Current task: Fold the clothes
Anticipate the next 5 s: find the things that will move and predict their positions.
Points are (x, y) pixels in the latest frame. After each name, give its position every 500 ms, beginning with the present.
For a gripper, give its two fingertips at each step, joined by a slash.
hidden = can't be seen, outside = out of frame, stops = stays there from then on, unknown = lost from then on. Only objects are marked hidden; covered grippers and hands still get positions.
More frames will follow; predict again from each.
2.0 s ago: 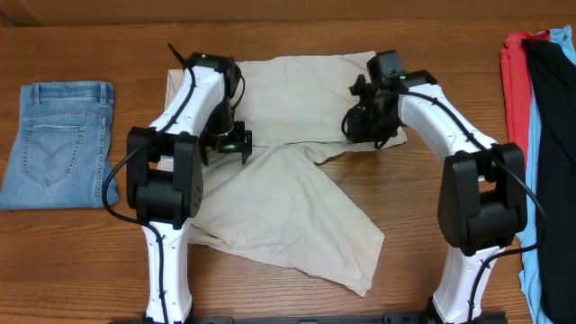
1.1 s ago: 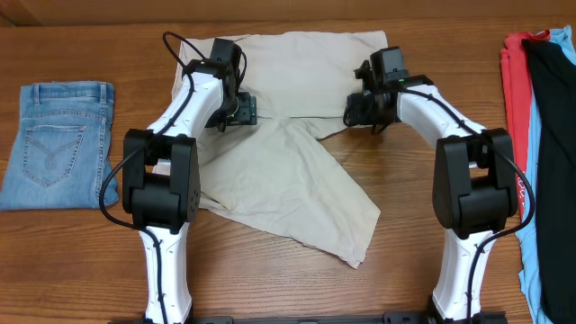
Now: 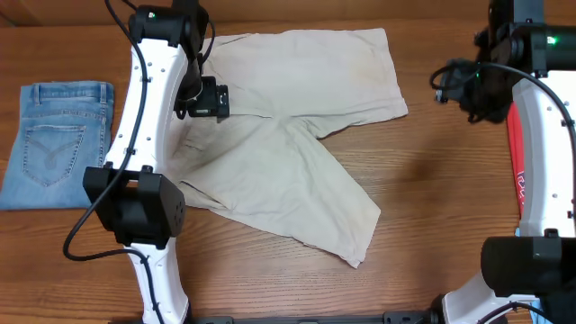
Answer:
beige shorts: (280, 137) (280, 137) (280, 137) (280, 137) (280, 137) (281, 130) (282, 119) (281, 131) stops
robot's left gripper: (172, 125)/(220, 121) (154, 166)/(204, 162) (161, 185)/(204, 176) (167, 192)/(208, 183) (171, 195)/(211, 186) stops
robot's right gripper: (435, 102)/(468, 113) (428, 147)/(477, 166) (378, 204)/(412, 223) (365, 217)/(388, 233) (365, 214)/(379, 225) (371, 216)/(371, 216) (397, 156)/(399, 157) (396, 169)/(415, 171) (365, 185)/(383, 188) (334, 206)/(334, 206) (369, 130)/(376, 130)

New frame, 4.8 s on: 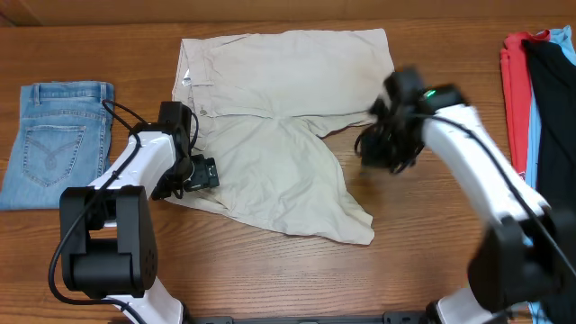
robot's right gripper: (363, 162)/(363, 162) (361, 174)/(389, 177) (347, 224)/(373, 229) (362, 189)/(362, 189) (348, 167)/(367, 162) (361, 173)/(390, 172) (349, 182)/(363, 182) (331, 148)/(331, 148) (293, 216)/(312, 203) (303, 190)/(327, 177) (292, 204)/(316, 188)

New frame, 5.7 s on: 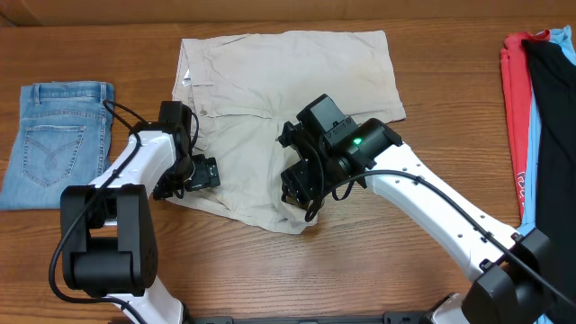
beige shorts: (274, 125) (274, 125) (281, 127) (286, 124) (289, 128) (289, 129) (289, 129) (289, 129) stops
robot's right gripper: (286, 194)/(307, 178) (288, 188)/(296, 183) (361, 150)/(361, 150) (416, 151)/(416, 151) (417, 146)/(435, 151) (391, 180)/(406, 185) (378, 184)/(391, 189) (389, 186)/(390, 186) (443, 140)/(447, 144) (434, 178)/(441, 182) (383, 205)/(395, 211)

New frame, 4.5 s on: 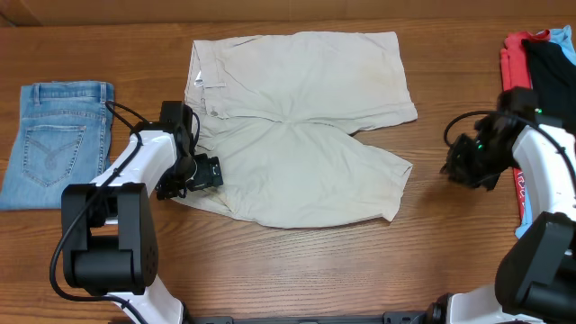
robot's right gripper: (438, 174)/(445, 179) (384, 206)/(396, 212) (382, 199)/(382, 199) (415, 149)/(423, 152) (393, 204)/(409, 211) (360, 219)/(380, 225) (375, 221)/(375, 221) (382, 184)/(401, 188) (375, 220)/(394, 225) (374, 224)/(374, 224) (374, 165)/(374, 165)

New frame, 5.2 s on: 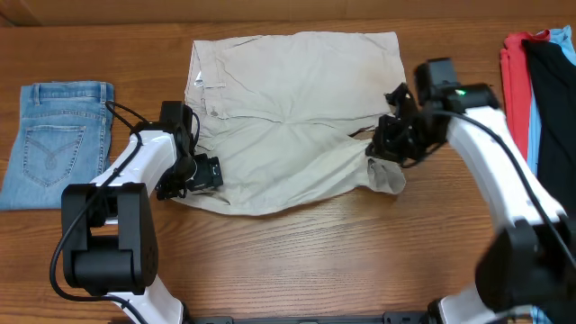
beige shorts: (292, 121) (292, 123) (292, 124) (292, 124) (292, 124) (292, 125) (292, 128) (293, 135) (294, 142) stops
robot's left gripper: (179, 196)/(217, 186) (179, 196)/(217, 186) (179, 196)/(217, 186) (179, 196)/(217, 186) (178, 196)/(217, 186) (178, 196)/(217, 186) (178, 196)/(217, 186) (179, 200)/(218, 190) (178, 210)/(217, 200) stops
robot's right gripper: (368, 154)/(368, 154) (359, 159)/(372, 162) (369, 179)/(384, 183) (353, 186)/(368, 188) (354, 190)/(368, 191) (350, 190)/(361, 190) (367, 206)/(368, 206) (390, 235)/(391, 235) (379, 274)/(384, 275) (397, 190)/(410, 199) (394, 180)/(405, 186)

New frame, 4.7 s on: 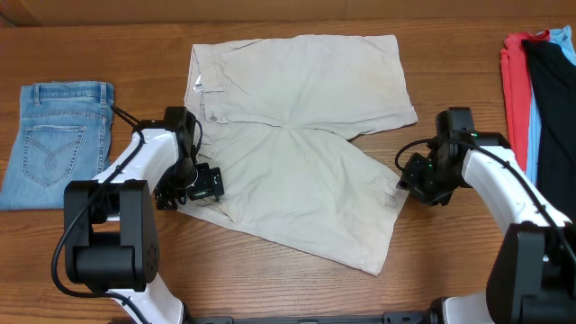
robot's left gripper: (178, 210)/(217, 200) (178, 210)/(217, 200) (178, 210)/(217, 200) (178, 206)/(218, 195) (153, 188)/(198, 174) (139, 201)/(178, 178) (158, 210)/(189, 191) (162, 208)/(188, 191) (158, 207)/(186, 187) (169, 205)/(177, 198) (173, 204)/(173, 204)
robot's right gripper: (397, 187)/(410, 195) (398, 178)/(399, 178) (425, 150)/(426, 150) (430, 154)/(435, 157) (433, 167)/(442, 172) (397, 201)/(416, 213) (396, 201)/(415, 213) (397, 201)/(416, 213) (397, 201)/(419, 214) (399, 205)/(420, 218) (396, 230)/(417, 244)

